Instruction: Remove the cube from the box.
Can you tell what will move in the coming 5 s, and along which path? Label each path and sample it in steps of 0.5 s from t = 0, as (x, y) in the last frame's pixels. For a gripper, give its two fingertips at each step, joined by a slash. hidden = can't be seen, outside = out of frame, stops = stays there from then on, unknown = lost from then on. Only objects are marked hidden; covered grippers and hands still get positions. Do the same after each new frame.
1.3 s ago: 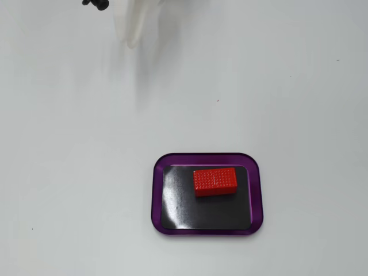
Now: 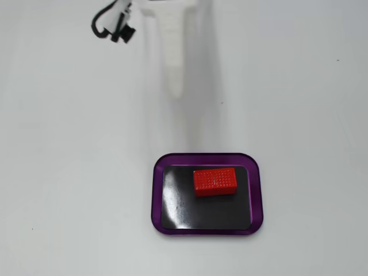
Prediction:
red block: (215, 182) (215, 182) (215, 182) (215, 168) (216, 135) (216, 101) (212, 80) (203, 79) (201, 87) (199, 111) (195, 126)
white robot gripper: (176, 97)/(177, 94) (190, 135)/(190, 124) (204, 173)/(203, 154) (212, 183)/(210, 161) (211, 150)/(209, 132) (209, 117)/(208, 103) (205, 95)/(204, 84) (198, 92)/(197, 82) (197, 95)/(196, 83) (197, 94)/(196, 78) (199, 71)/(198, 57)

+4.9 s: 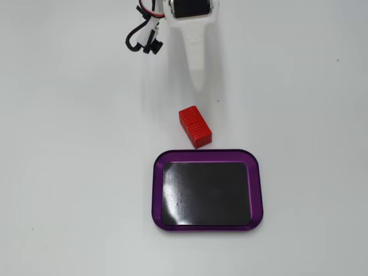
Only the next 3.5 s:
white robot gripper: (198, 90)/(197, 74) outside (129, 19)/(136, 25) (132, 28)/(140, 33) (139, 44)/(145, 46) (140, 47)/(146, 49) stops

